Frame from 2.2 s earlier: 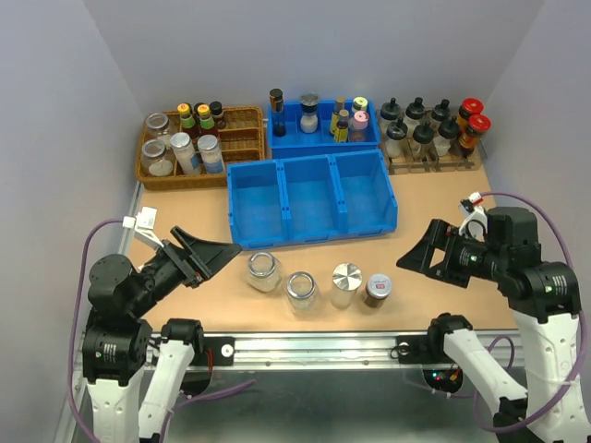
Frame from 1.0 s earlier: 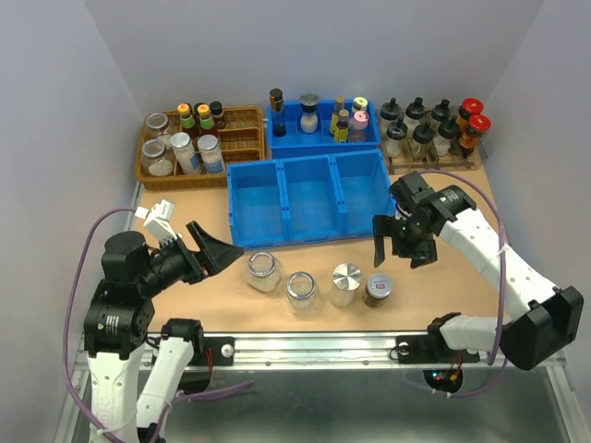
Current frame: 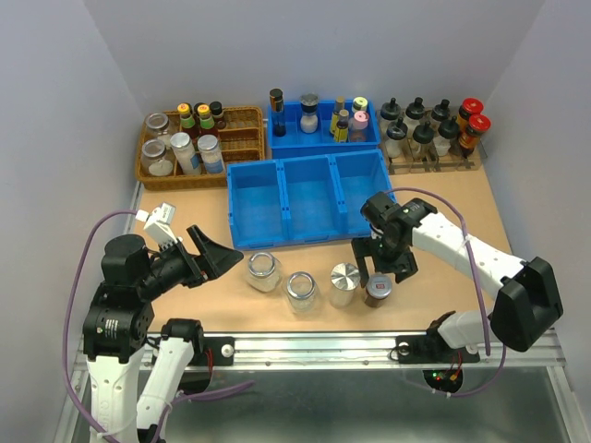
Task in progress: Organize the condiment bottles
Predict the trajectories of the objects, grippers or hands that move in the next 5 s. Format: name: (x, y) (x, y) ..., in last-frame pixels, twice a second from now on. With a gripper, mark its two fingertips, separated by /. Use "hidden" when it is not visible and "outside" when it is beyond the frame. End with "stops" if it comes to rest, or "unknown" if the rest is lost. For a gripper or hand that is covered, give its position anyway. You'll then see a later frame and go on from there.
dark jar with white lid: (377, 290) (379, 289) (381, 263) (363, 197) (364, 183) (357, 183) stops
robot's left gripper: (221, 258)/(243, 250) (220, 259)/(243, 251) (220, 259)/(243, 251) (221, 254)/(242, 247) (221, 251)/(242, 244) (221, 250)/(243, 243) (220, 252)/(242, 245) (220, 249)/(242, 242) (223, 237)/(244, 230) stops
robot's right gripper: (362, 285)/(394, 281) (369, 289)/(391, 287) (370, 258)/(395, 255) (351, 189)/(375, 189) (358, 176)/(380, 178) (348, 180)/(369, 182) (345, 177)/(371, 179) (355, 144)/(388, 149) (393, 197)/(428, 201) (371, 230)/(400, 229) (340, 258)/(370, 247)

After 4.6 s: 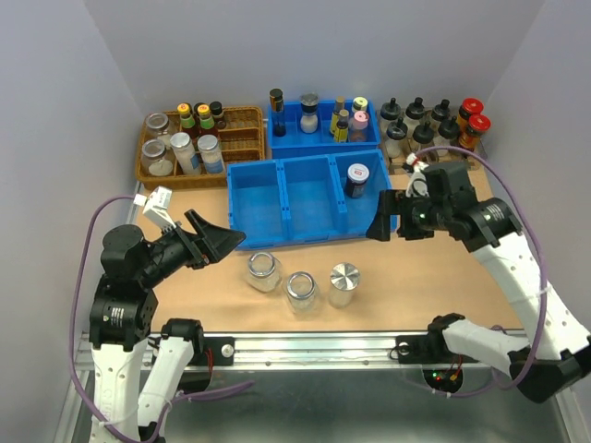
tall shaker with steel lid: (344, 285) (344, 285) (344, 285) (342, 280) (332, 253) (321, 223) (318, 190) (312, 180) stops
robot's left gripper: (226, 236)/(246, 230) (225, 237)/(245, 232) (225, 239)/(246, 234) (224, 240)/(245, 236) (224, 242)/(245, 237) (223, 242)/(245, 238) (222, 242)/(244, 238) (222, 243)/(243, 239) stops
robot's right gripper: (366, 234)/(395, 231) (337, 262)/(367, 249) (330, 277)/(360, 261) (331, 284)/(361, 268) (338, 282)/(361, 271) (311, 222)/(338, 212) (309, 186)/(336, 179) (299, 182)/(323, 178) (299, 179)/(323, 176) stops

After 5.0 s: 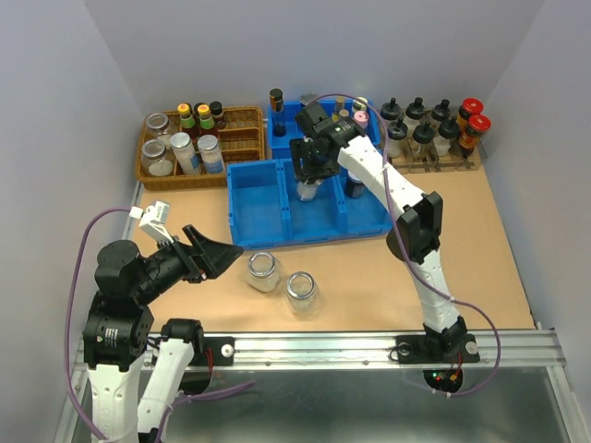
glass jar with white powder: (263, 272) (263, 272) (263, 272) (263, 272) (263, 272) (263, 272) (263, 272) (262, 272) (265, 259) (257, 223) (256, 194)
robot's left gripper: (221, 247)/(243, 243) (222, 247)/(243, 243) (220, 247)/(242, 242) (203, 253)/(233, 241) (231, 247)/(263, 246) (248, 252)/(280, 257) (246, 258)/(278, 265) (247, 264)/(273, 270) (248, 258)/(275, 262) (249, 209)/(277, 211) (238, 180)/(264, 178)
robot's right gripper: (301, 177)/(324, 174) (300, 172)/(328, 168) (306, 156)/(339, 153) (356, 187)/(393, 186) (387, 226)/(424, 228) (391, 236)/(429, 239) stops

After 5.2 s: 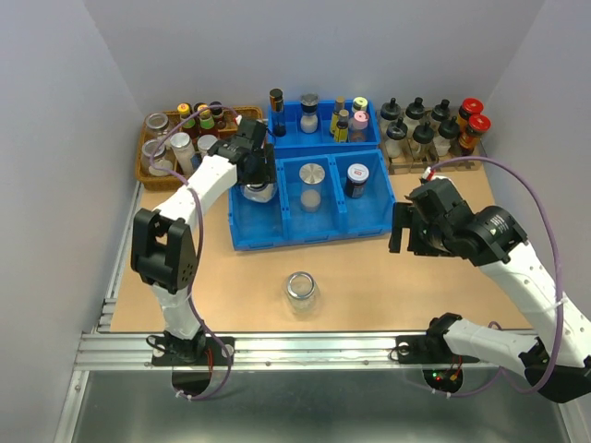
robot's left gripper: (246, 182)/(271, 180) (247, 186)/(271, 181) (247, 189)/(270, 180) (245, 188)/(267, 177) (241, 186)/(268, 173) (248, 175)/(280, 164) (292, 253)/(321, 267) (291, 264)/(318, 283) (291, 271)/(318, 292) (289, 277)/(313, 297) (283, 274)/(307, 288)

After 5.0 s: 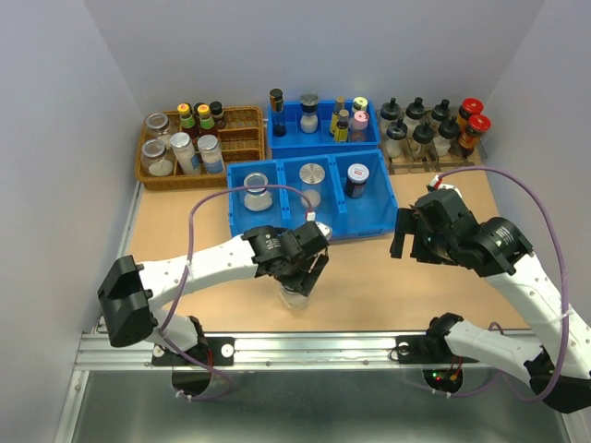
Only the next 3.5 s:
clear glass jar with metal rim: (295, 289) (284, 240) (255, 207) (260, 214) stops
robot's left gripper: (283, 274)/(307, 288) (240, 216)/(269, 212) (239, 203)/(267, 202) (245, 211)/(271, 211) (247, 212)/(273, 209) (244, 211)/(275, 206) (242, 192)/(276, 186) (230, 189)/(258, 196)
robot's right gripper: (393, 246)/(430, 251) (393, 246)/(430, 251) (393, 246)/(430, 251) (395, 250)/(431, 254) (395, 252)/(431, 256) (394, 253)/(431, 257) (393, 246)/(428, 251) (411, 240)/(444, 248)

